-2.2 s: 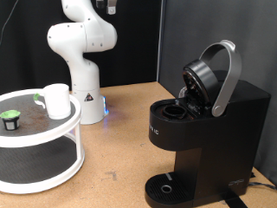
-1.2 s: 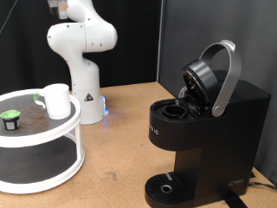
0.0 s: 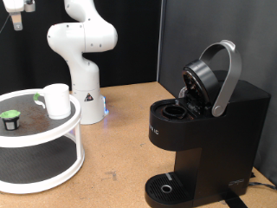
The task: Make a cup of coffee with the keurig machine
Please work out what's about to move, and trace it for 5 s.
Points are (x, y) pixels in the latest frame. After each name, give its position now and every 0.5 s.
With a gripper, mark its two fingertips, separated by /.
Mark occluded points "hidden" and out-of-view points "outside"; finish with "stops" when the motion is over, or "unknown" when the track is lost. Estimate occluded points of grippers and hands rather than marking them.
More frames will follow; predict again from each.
black coffee pod with green top: (11, 120) (11, 120) (11, 120) (11, 120) (11, 120) (11, 120) (11, 120) (10, 120) (11, 118) (15, 100) (29, 88)
robot gripper: (18, 29)/(16, 23) (21, 44)/(8, 34) (21, 63)/(1, 54) (23, 75)/(0, 68) (20, 89)/(0, 82) (19, 102)/(0, 95) (19, 113)/(1, 105) (19, 123)/(1, 114) (17, 119)/(2, 112) (20, 99)/(6, 95) (33, 86)/(18, 84)

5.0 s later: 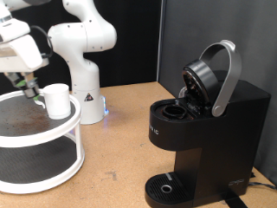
black coffee pod with green top: (29, 88) (53, 81) (77, 62) (99, 55) (120, 49) (151, 49) (164, 57) (167, 74) (169, 93) (170, 103) (172, 108)
robot gripper: (33, 86)/(18, 84) (51, 78)/(44, 79) (76, 64)/(73, 62) (97, 56)/(95, 53) (117, 50)/(116, 47) (149, 50)/(146, 47) (163, 59)/(159, 54) (166, 77)/(162, 71) (169, 96)/(166, 88) (170, 106)/(167, 98) (173, 111)/(169, 100)

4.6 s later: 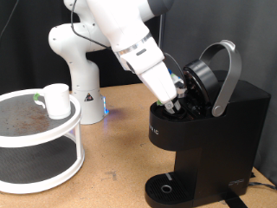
black coffee pod with green top: (171, 104) (173, 109) (175, 112) stops
robot gripper: (171, 107)/(167, 99) (173, 112)/(169, 100) (176, 114)/(171, 99) (178, 103)/(171, 89) (178, 80)/(170, 69) (171, 41)/(160, 39) (192, 22)/(180, 21) (213, 16)/(200, 15) (235, 10)/(217, 9) (260, 7)/(237, 6) (265, 16)/(246, 14)

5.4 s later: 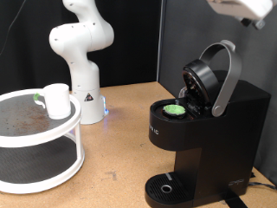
black keurig lid with silver handle: (211, 78) (210, 78) (209, 78) (196, 85) (187, 96) (185, 102) stops
robot gripper: (259, 27)/(247, 24) (245, 38)/(238, 36) (232, 45)/(229, 43) (206, 57)/(203, 56) (174, 75)/(172, 73) (152, 91)/(150, 89) (147, 88)/(146, 85) (136, 78)/(135, 76) (123, 69)/(122, 67) (105, 66)/(104, 63) (85, 63)/(85, 60)

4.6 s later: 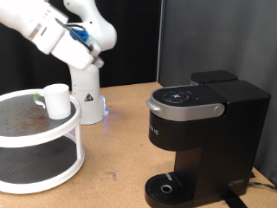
robot gripper: (101, 65)/(100, 62) (81, 62)/(81, 59) (61, 59)/(62, 56) (47, 57)/(49, 54) (37, 55)/(41, 51) (28, 57)/(32, 53) (25, 70)/(30, 64) (29, 86)/(35, 76) (33, 102)/(41, 89) (41, 107)/(46, 92) (44, 105)/(46, 98)

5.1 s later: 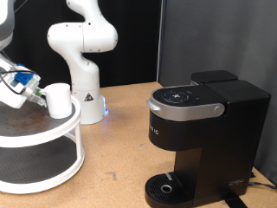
white mug with green tape on handle: (57, 101) (55, 100) (57, 89) (65, 91) (91, 94) (104, 109) (117, 123) (126, 140) (132, 153) (144, 160) (160, 161)
robot gripper: (44, 104)/(45, 99) (42, 103)/(44, 98) (43, 91)/(45, 87) (51, 93)/(53, 89) (77, 95)/(79, 91) (90, 109)/(92, 104) (103, 123)/(105, 118) (112, 140)/(114, 134) (117, 152)/(119, 147) (130, 160)/(132, 154) (146, 160)/(148, 155)

